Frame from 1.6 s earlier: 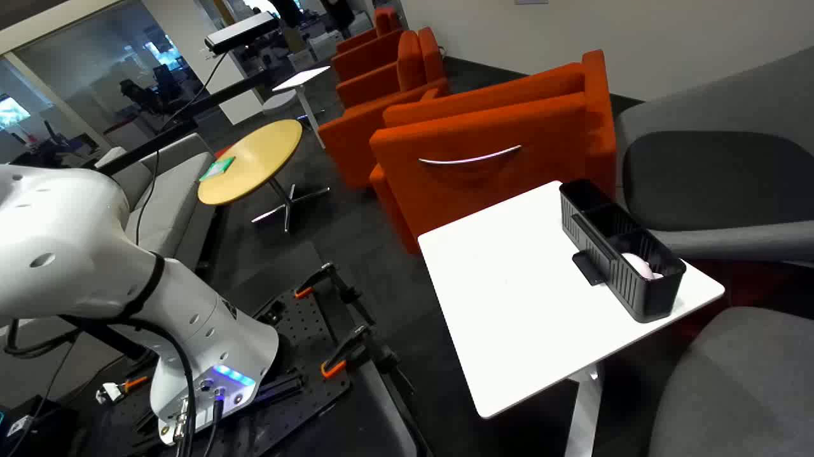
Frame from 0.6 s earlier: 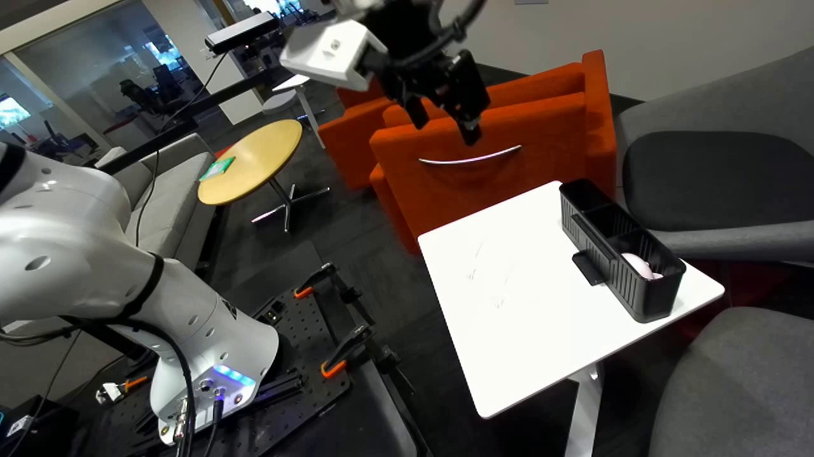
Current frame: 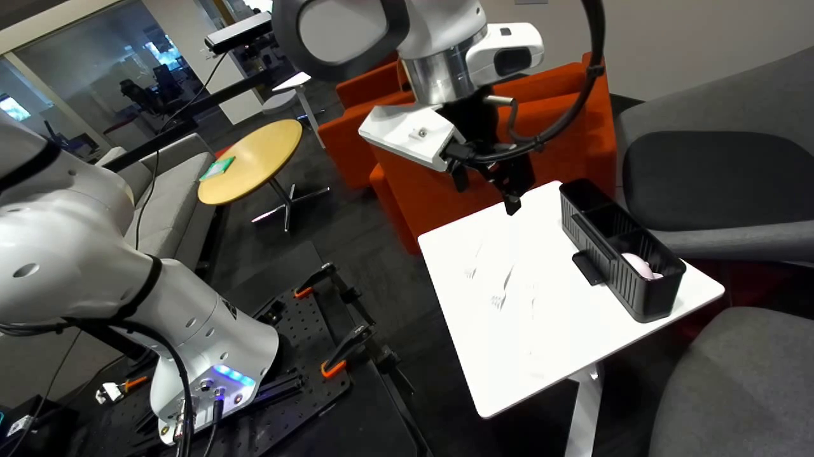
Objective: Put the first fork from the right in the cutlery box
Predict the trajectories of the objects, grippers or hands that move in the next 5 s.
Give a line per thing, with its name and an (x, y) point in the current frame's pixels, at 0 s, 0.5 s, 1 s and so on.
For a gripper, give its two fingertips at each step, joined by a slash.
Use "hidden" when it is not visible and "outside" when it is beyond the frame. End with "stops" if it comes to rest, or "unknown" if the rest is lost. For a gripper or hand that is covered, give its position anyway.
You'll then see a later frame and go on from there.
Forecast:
white plastic fork: (532, 319) (532, 319) (532, 319) (532, 319) (532, 319) (532, 319) (532, 319) (532, 319) (531, 319) (525, 309) (516, 292)
gripper: (515, 208)/(467, 190) (521, 210)/(470, 198) (530, 270)/(475, 259) (544, 298)/(491, 289) (543, 299)/(490, 292) (548, 303)/(496, 300) (552, 305)/(502, 302) (557, 309)/(513, 305) (546, 311)/(529, 310) (536, 309)/(530, 309) (525, 282)/(519, 282)

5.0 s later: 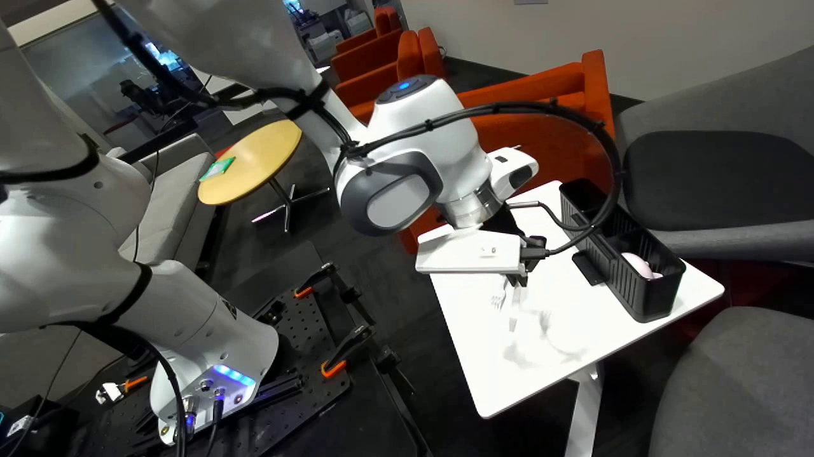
white plastic fork: (516, 292) (527, 250) (538, 208) (548, 192) (550, 187) (555, 178) (569, 166) hidden hidden hidden (582, 197)
gripper: (525, 282)/(519, 282) (523, 253)/(517, 254) (529, 229)/(523, 230) (569, 190)/(562, 192) (562, 170)/(555, 171) (565, 169)/(558, 171) (579, 147)/(572, 150) (571, 138)/(566, 140) (582, 159)/(576, 161) (589, 176)/(583, 178) (594, 171)/(562, 181)

